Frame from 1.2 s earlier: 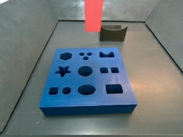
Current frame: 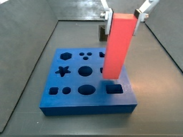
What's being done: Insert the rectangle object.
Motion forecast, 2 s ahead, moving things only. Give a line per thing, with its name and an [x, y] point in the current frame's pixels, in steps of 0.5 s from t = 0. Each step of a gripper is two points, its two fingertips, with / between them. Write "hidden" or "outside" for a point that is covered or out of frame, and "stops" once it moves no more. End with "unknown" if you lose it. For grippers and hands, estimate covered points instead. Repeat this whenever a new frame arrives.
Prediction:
red rectangular block: [118, 47] [121, 55] [124, 63] [119, 68] [115, 73]
blue shape-sorting board: [88, 82] [88, 82] [88, 82] [87, 79] [85, 76]
robot gripper: [108, 34]/[134, 35] [111, 44]/[138, 46] [114, 53]/[142, 54] [110, 59]/[135, 61] [106, 66]/[128, 67]

